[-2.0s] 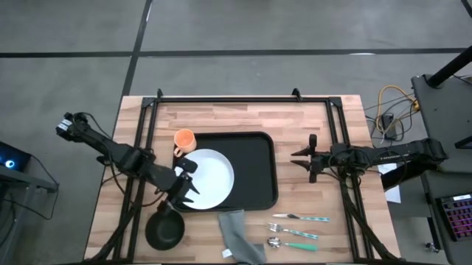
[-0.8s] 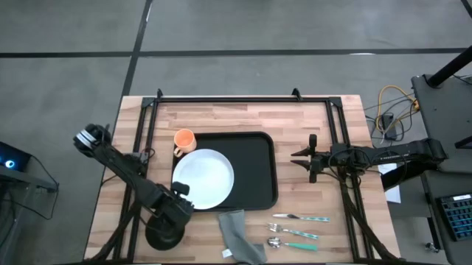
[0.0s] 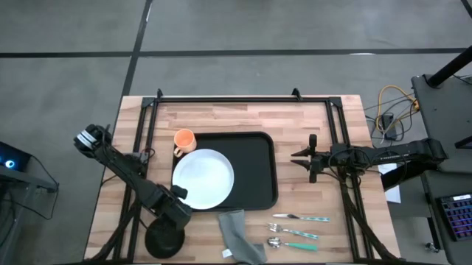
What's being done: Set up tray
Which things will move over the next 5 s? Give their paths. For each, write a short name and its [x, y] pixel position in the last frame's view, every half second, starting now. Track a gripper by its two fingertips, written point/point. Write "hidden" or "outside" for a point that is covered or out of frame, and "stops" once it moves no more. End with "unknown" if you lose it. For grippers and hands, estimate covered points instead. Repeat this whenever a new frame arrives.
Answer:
black bowl: [164, 239] [174, 228] [192, 208] [196, 194] [198, 183] [199, 181] [201, 179] [201, 177] stops
robot's left gripper: [176, 219]/[176, 219] [182, 213]/[182, 213] [196, 187]/[196, 187] [198, 169]/[198, 169] [199, 164]/[199, 164] [199, 162]/[199, 162] [199, 160]/[200, 164] [198, 159]/[199, 164] [200, 156]/[200, 161] [207, 156]/[207, 161] [203, 199]/[200, 204]

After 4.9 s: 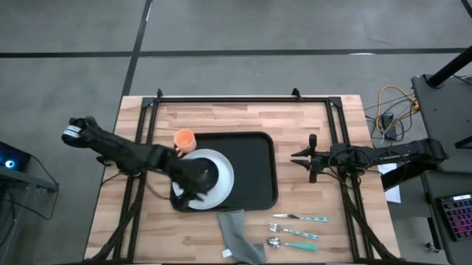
robot's left gripper: [207, 192]/[205, 197] [171, 224]/[166, 229] [156, 210]/[150, 214] [150, 205]/[145, 209] [153, 206]/[148, 210] [156, 207]/[151, 211] stops

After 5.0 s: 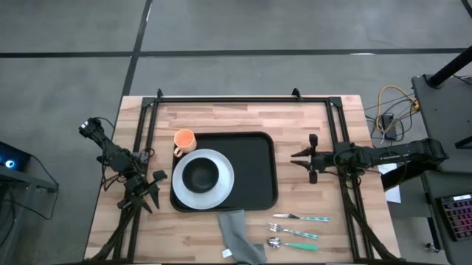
robot's right gripper: [290, 161]/[290, 157] [292, 168]/[291, 164] [295, 163]/[294, 159] [296, 163]/[295, 159] [288, 170]/[286, 167] [278, 182]/[278, 179] [274, 182]/[275, 180] [267, 191]/[268, 189] [252, 196]/[254, 193] [260, 204]/[263, 202] [251, 215]/[258, 210]

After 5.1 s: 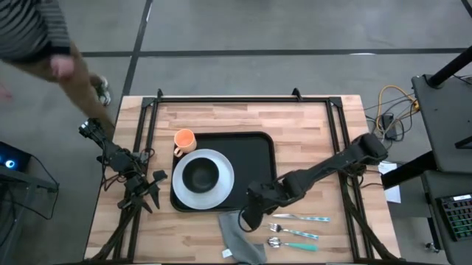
gray cloth napkin: [240, 239] [240, 239] [241, 239] [242, 240] [242, 234] [242, 223] [245, 206] [251, 189] [254, 181] [254, 177] [254, 174]
robot's right gripper: [249, 218]/[256, 211] [239, 232]/[247, 225] [236, 233]/[243, 227] [239, 231]/[240, 230] [238, 230]/[238, 229] [240, 211]/[240, 211] [249, 194]/[249, 194] [255, 178]/[255, 178] [261, 169]/[261, 169] [262, 165]/[262, 165] [260, 166]/[262, 164]

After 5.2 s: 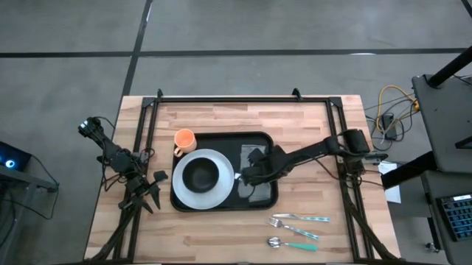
robot's right gripper: [258, 164]/[263, 160] [258, 162]/[264, 155] [260, 179]/[265, 172] [276, 203]/[279, 196] [286, 224]/[291, 217] [290, 239]/[294, 233] [286, 237]/[289, 231] [288, 233]/[292, 227] [289, 234]/[291, 228] [291, 231]/[293, 228] [294, 230]/[294, 230]

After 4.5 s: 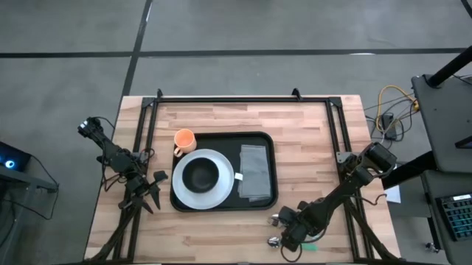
fork with patterned teal handle: [293, 229] [296, 230] [299, 229] [293, 220] [281, 205] [272, 196] [263, 186] [254, 176] stops
robot's right gripper: [291, 231]/[293, 228] [294, 230]/[294, 230] [298, 228]/[298, 227] [290, 220]/[290, 219] [279, 202]/[279, 202] [267, 189]/[267, 189] [252, 172]/[252, 172] [253, 173]/[254, 173] [254, 172]/[254, 172] [254, 172]/[256, 172] [253, 176]/[257, 175]

